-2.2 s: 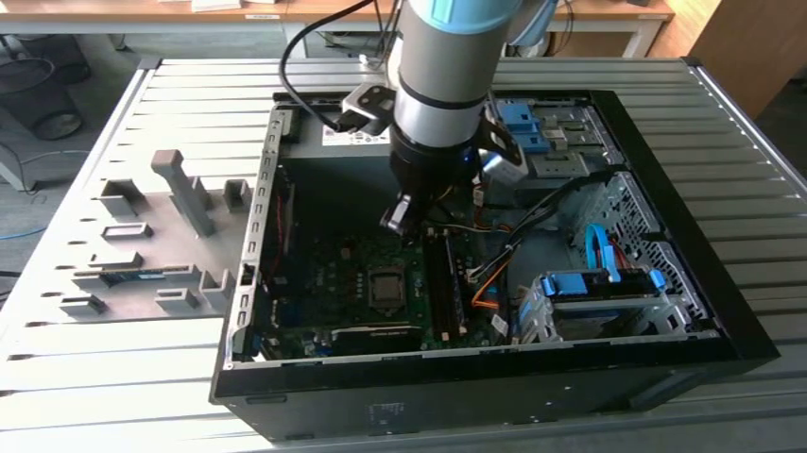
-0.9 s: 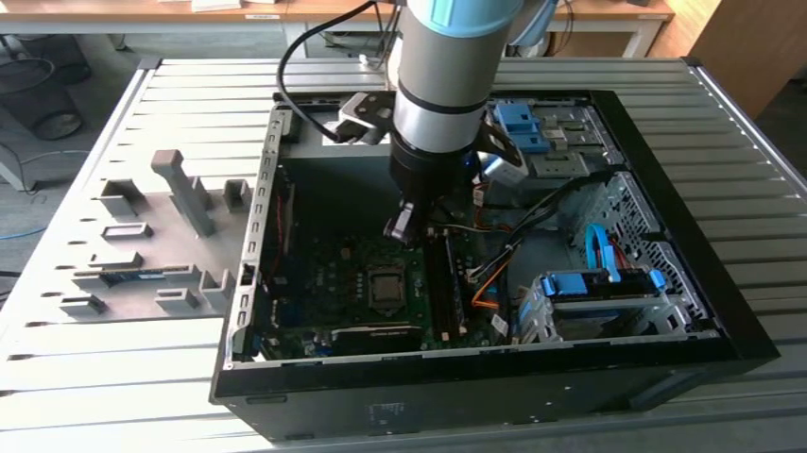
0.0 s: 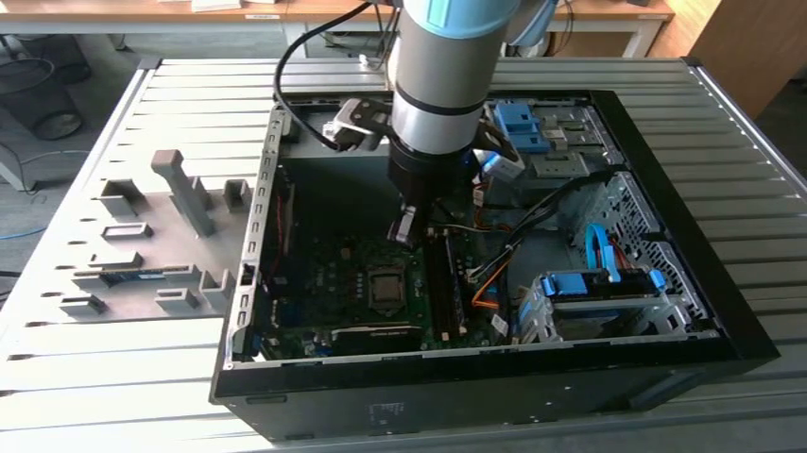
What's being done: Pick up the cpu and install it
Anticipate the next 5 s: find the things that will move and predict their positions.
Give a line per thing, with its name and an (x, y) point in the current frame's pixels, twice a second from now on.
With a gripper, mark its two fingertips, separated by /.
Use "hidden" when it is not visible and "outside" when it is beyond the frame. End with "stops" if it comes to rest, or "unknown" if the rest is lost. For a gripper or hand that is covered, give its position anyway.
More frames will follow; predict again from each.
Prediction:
gripper: (411, 247)/(411, 248) (409, 249)/(409, 250) (409, 252)/(409, 252) (409, 254)/(409, 254) (410, 256)/(410, 257) (410, 261)/(410, 261) (410, 265)/(410, 265) (411, 272)/(411, 272) (411, 279)/(411, 279) (412, 284)/(412, 284) (412, 289)/(412, 289)

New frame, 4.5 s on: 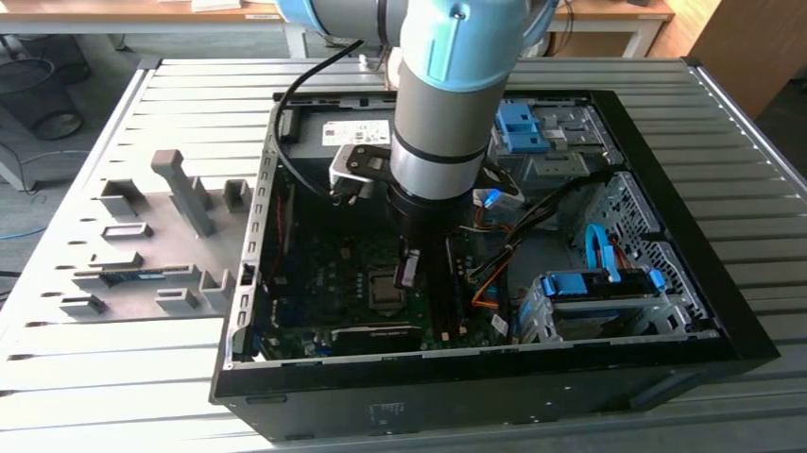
gripper: (412, 284)/(412, 284) (412, 289)/(412, 289) (413, 292)/(413, 292) (413, 294)/(413, 294) (413, 300)/(413, 300) (414, 305)/(414, 305) (414, 307)/(414, 307) stops

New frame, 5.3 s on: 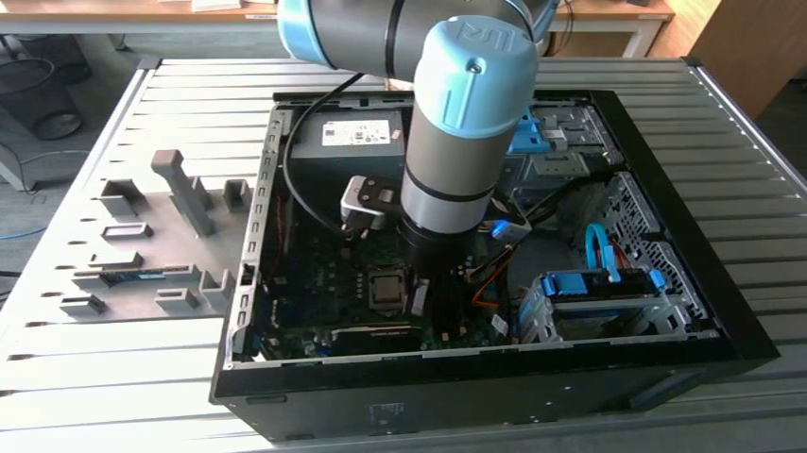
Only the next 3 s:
gripper: (420, 307)/(420, 307) (419, 302)/(419, 302) (419, 301)/(419, 301) (419, 300)/(419, 300) (420, 295)/(419, 295) (419, 287)/(419, 287) (412, 282)/(412, 282)

